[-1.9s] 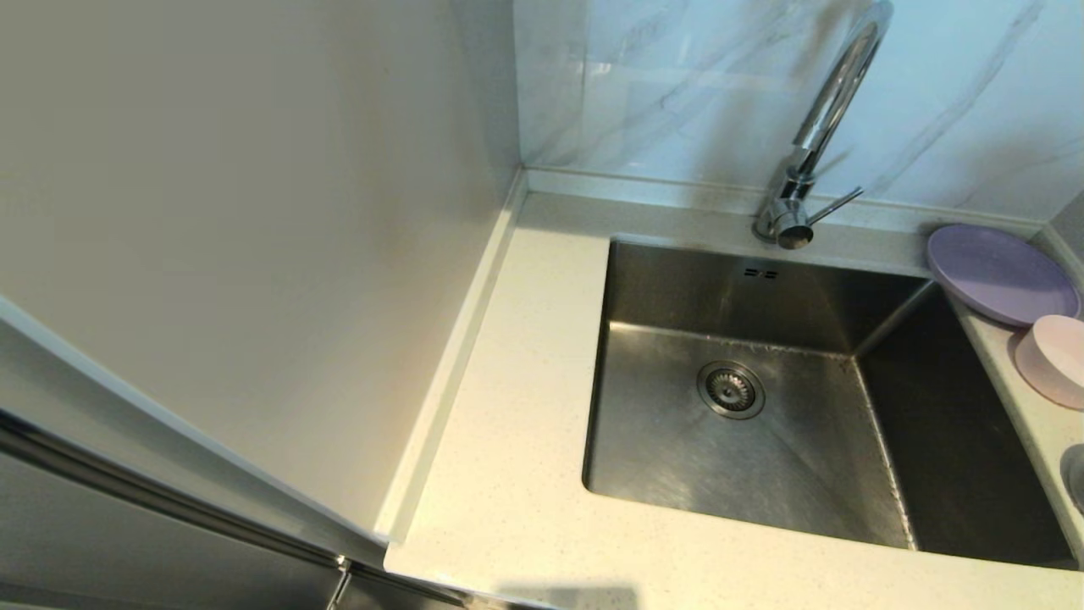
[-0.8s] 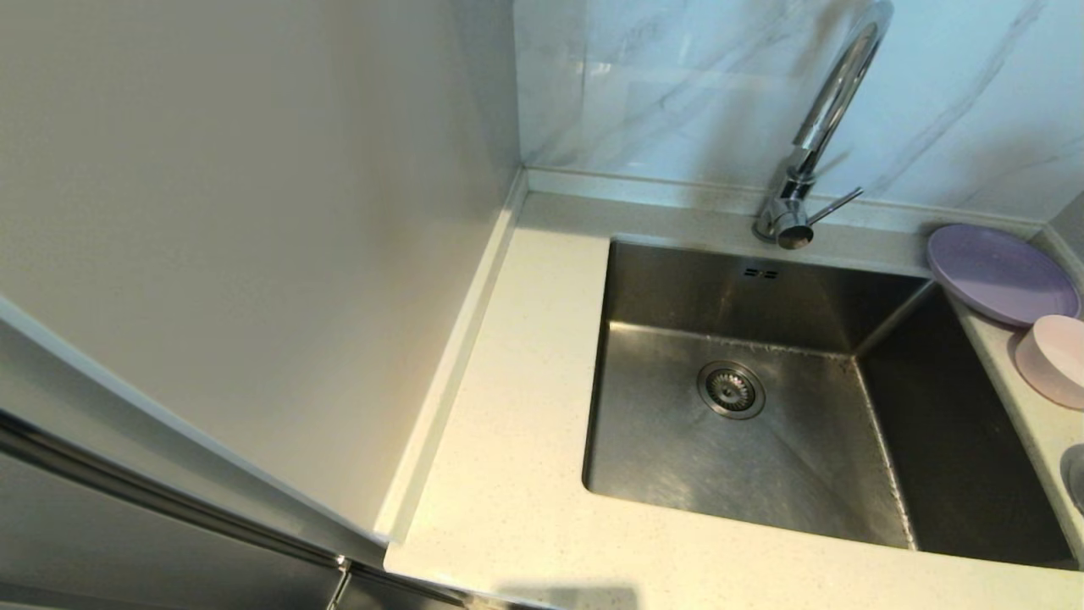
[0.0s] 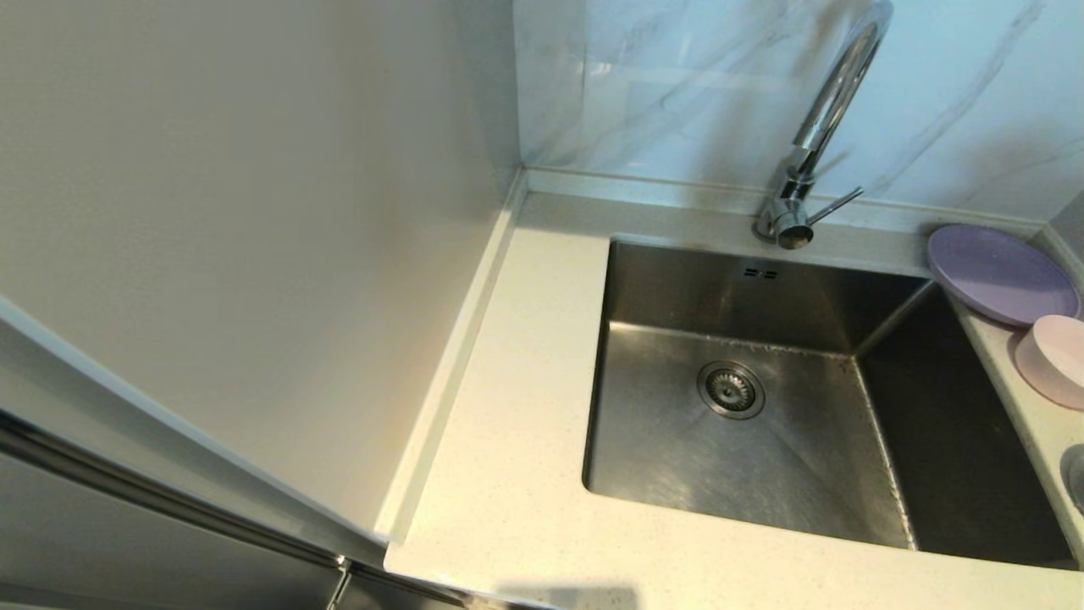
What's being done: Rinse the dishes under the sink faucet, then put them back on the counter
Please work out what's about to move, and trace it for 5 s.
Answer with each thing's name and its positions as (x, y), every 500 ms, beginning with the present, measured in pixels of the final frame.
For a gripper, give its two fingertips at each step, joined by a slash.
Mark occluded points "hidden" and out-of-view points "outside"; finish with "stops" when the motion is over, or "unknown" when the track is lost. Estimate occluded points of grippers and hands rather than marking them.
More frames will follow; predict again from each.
robot's right gripper: outside outside outside outside outside outside outside outside outside outside (1047, 257)/(1049, 258)

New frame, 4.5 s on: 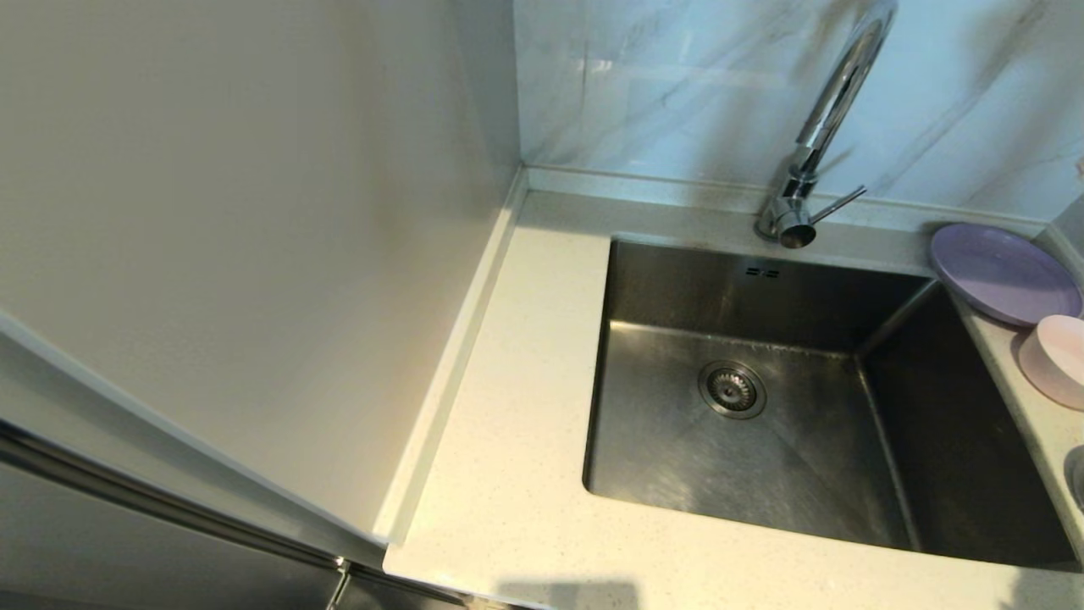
robot's right gripper: outside (1045, 261)/(1047, 261) (1003, 287)/(1003, 288) (973, 254)/(973, 255) (940, 213)/(940, 214) (900, 218)/(899, 220) (892, 206)/(891, 208) (897, 162)/(896, 163) (886, 168)/(885, 169) (875, 174)/(874, 176) (861, 177)/(860, 179)

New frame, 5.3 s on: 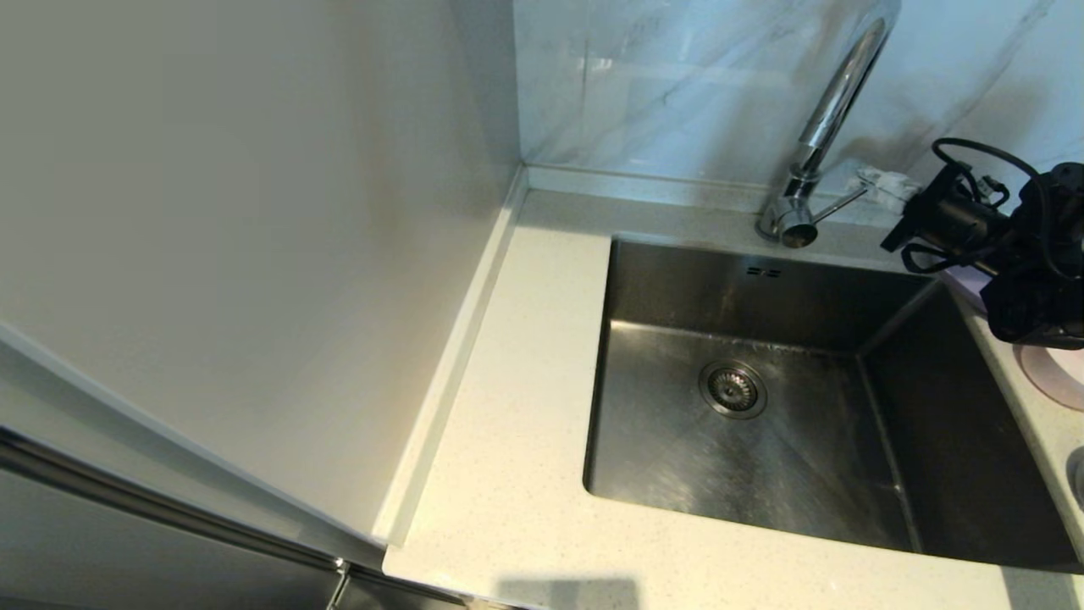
robot's right gripper: (858, 178)/(857, 180) (850, 190)/(849, 192) (862, 173)/(861, 175) (891, 159)/(890, 161) (932, 185)/(932, 186) (968, 223)/(968, 224) (1010, 305)/(1011, 306) (1063, 389)/(1065, 390) outside outside outside

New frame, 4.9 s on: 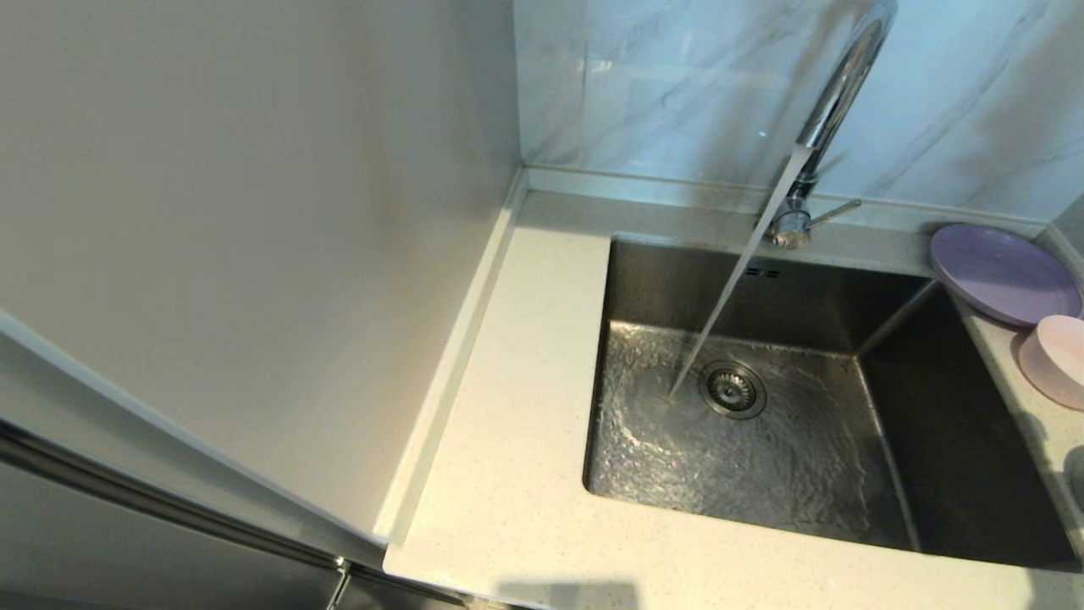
robot's right gripper: outside outside outside (1068, 472)/outside (1045, 465)/outside (1042, 462)/outside (1053, 468)/outside (1080, 472)/(1082, 472) (1081, 475)/(1082, 475) outside outside

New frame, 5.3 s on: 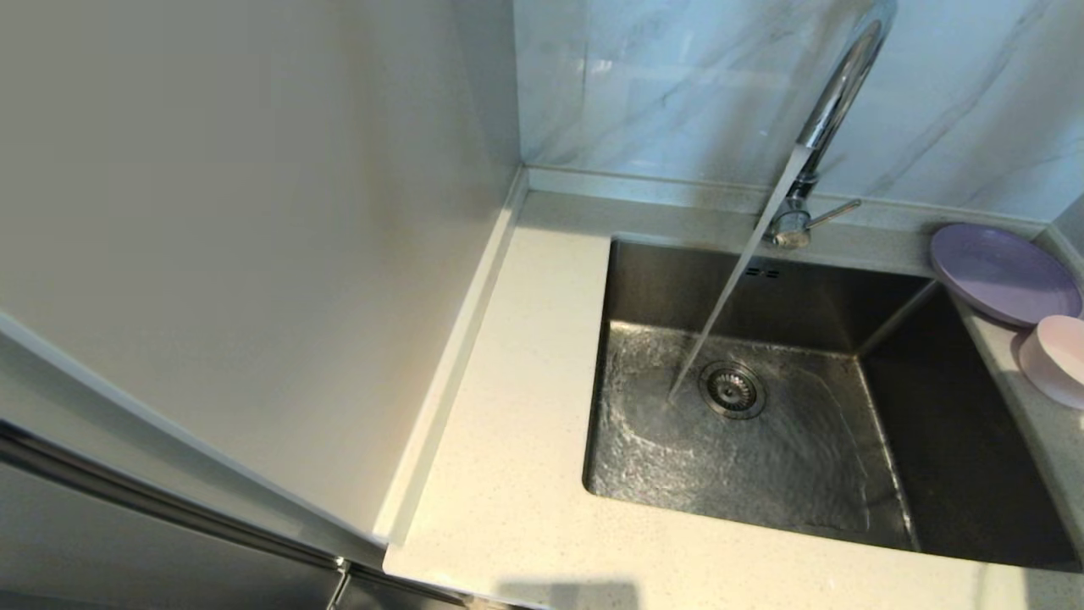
light gray bowl: hidden hidden (1039, 410) (955, 394) (863, 367) (805, 332) (747, 297) (720, 275) (727, 267) (734, 260) (751, 253)
robot's right gripper: outside (1074, 453)/(1076, 453) (1008, 428)/(1010, 427) (924, 422)/(926, 421) (838, 420)/(839, 418) (768, 377)/(769, 375) (712, 332)/(714, 330) (692, 321)/(693, 319) (694, 303)/(695, 302) (706, 291)/(707, 290) (719, 281)/(721, 280)

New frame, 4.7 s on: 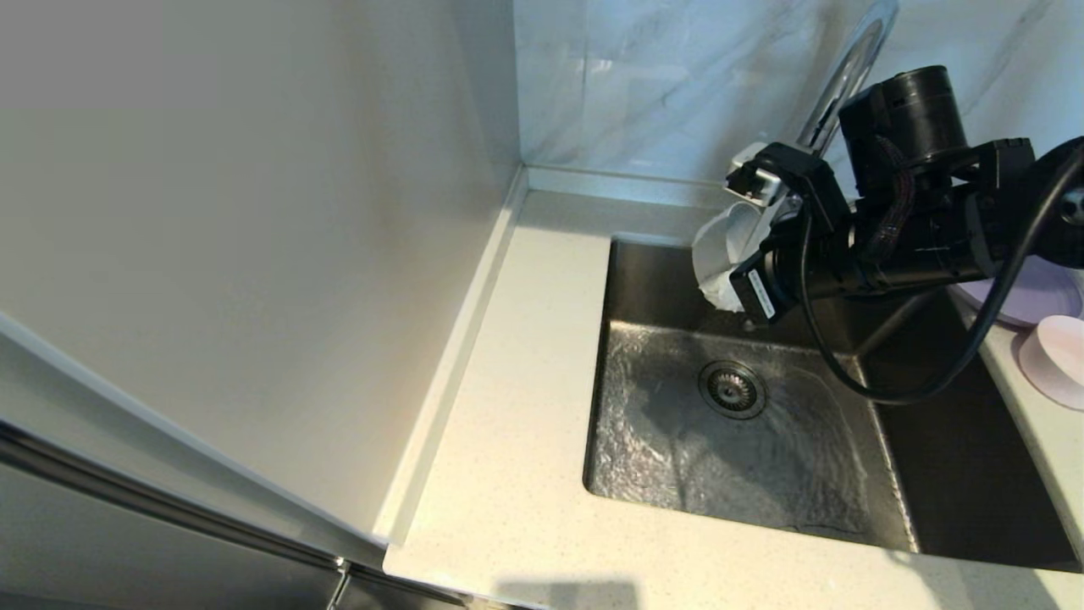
light gray bowl: (737, 258) (763, 253) (839, 283) (875, 289) (872, 259) (872, 227) (917, 172) (892, 205) (855, 252) (834, 333) (825, 391)
robot's right gripper: (710, 288)/(711, 287) (735, 280)/(736, 279) (813, 312)/(814, 312) (849, 297)/(850, 297) (864, 278)/(865, 279) (882, 173)/(881, 176) (947, 119)/(945, 122) (932, 153)/(930, 155) (876, 202)/(875, 204) (834, 287)/(834, 289) (804, 354)/(805, 355)

